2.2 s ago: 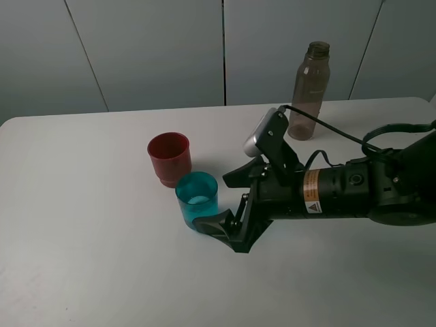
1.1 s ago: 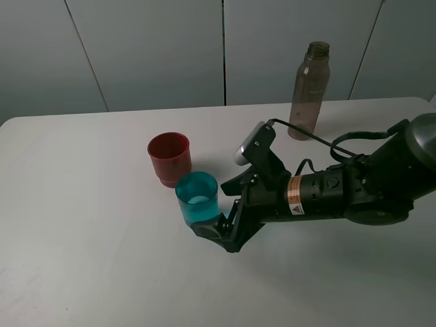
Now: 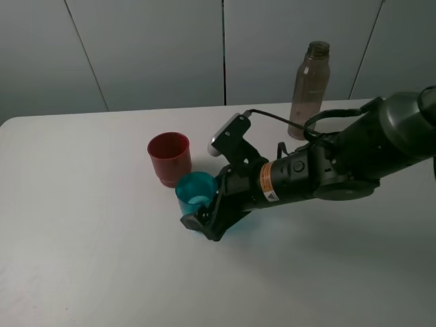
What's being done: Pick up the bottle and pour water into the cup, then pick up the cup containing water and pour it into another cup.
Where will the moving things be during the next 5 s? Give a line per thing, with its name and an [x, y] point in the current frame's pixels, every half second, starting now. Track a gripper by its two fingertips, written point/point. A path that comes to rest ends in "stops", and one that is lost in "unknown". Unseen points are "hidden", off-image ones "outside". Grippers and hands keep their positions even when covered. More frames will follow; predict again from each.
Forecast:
teal translucent cup: [198, 200] [198, 200] [198, 200] [198, 200] [198, 200] [198, 200] [198, 199] [200, 188] [203, 172] [206, 136] [207, 109]
black robot gripper: [181, 219]/[209, 183] [182, 221]/[208, 183] [183, 222]/[208, 184] [178, 219]/[202, 182] [176, 217]/[199, 182] [177, 215]/[199, 183] [178, 214]/[199, 184] [180, 203]/[200, 174] [183, 187]/[203, 159] [187, 149]/[206, 124] [187, 119]/[205, 97]

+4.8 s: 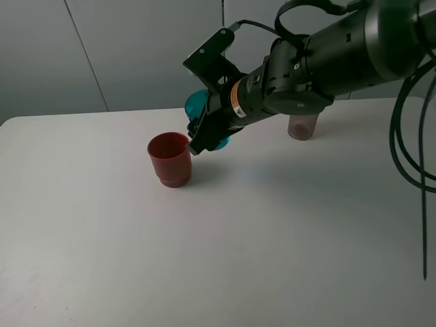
teal translucent cup: [207, 119] [206, 97] [202, 99] [200, 98] [200, 102] [200, 107] [199, 112] [198, 112] [197, 118] [198, 122] [198, 125]
black robot gripper: [188, 131]/[206, 108] [185, 107]/[204, 86] [181, 109]/[200, 87] [180, 110]/[198, 86] [181, 113]/[199, 89] [180, 118]/[198, 93] [179, 123]/[197, 97] [178, 122]/[196, 95] [180, 130]/[194, 100] [185, 135]/[195, 103] [189, 138]/[194, 105]

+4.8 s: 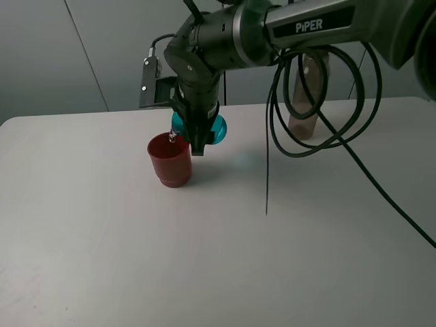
teal translucent cup: [199, 126] [195, 123] [192, 120] [191, 117] [190, 115] [190, 112] [188, 109] [188, 107] [187, 105] [187, 103] [186, 99]
black robot gripper: [189, 139]/[196, 106] [190, 137]/[192, 103] [190, 135]/[189, 101] [191, 132]/[187, 98] [192, 130]/[185, 96] [193, 127]/[184, 94] [193, 124]/[182, 92] [193, 122]/[180, 90] [193, 120]/[179, 89] [194, 118]/[178, 87] [195, 115]/[176, 85]

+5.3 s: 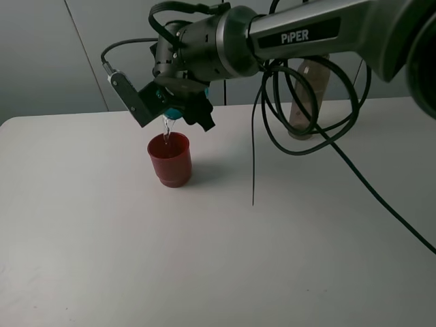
teal translucent cup: [186, 97] [187, 93] [188, 89] [189, 85] [189, 85] [188, 84] [186, 83] hidden hidden hidden hidden
black robot gripper: [195, 113]/[174, 84] [196, 109]/[174, 81] [198, 104]/[174, 77] [199, 100]/[174, 75] [200, 99]/[174, 75] [200, 98]/[172, 75] [199, 97]/[170, 76] [200, 99]/[171, 78] [200, 100]/[171, 80] [198, 102]/[168, 81] [194, 106]/[170, 82]

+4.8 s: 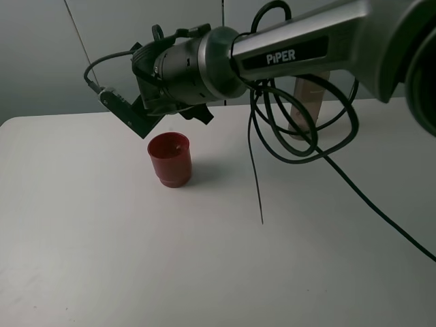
teal translucent cup: hidden hidden [186, 103] [198, 104] [215, 116] [234, 132] [256, 139] [256, 141] [258, 151] [261, 154] [260, 155]
black robot gripper: [197, 103]/[167, 82] [190, 112]/[175, 83] [183, 121]/[182, 84] [182, 116]/[198, 87] [192, 122]/[216, 100] [213, 134]/[237, 116] [236, 141]/[257, 123] [237, 146]/[257, 127] [238, 157]/[259, 137] [233, 160]/[261, 137] [235, 154]/[263, 130]

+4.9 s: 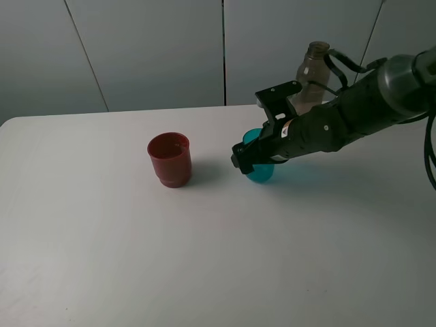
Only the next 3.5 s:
black robot gripper: [232, 160]/[262, 136] [250, 119]/[270, 99] [307, 91]/[316, 80] [398, 140]/[401, 130] outside outside outside outside

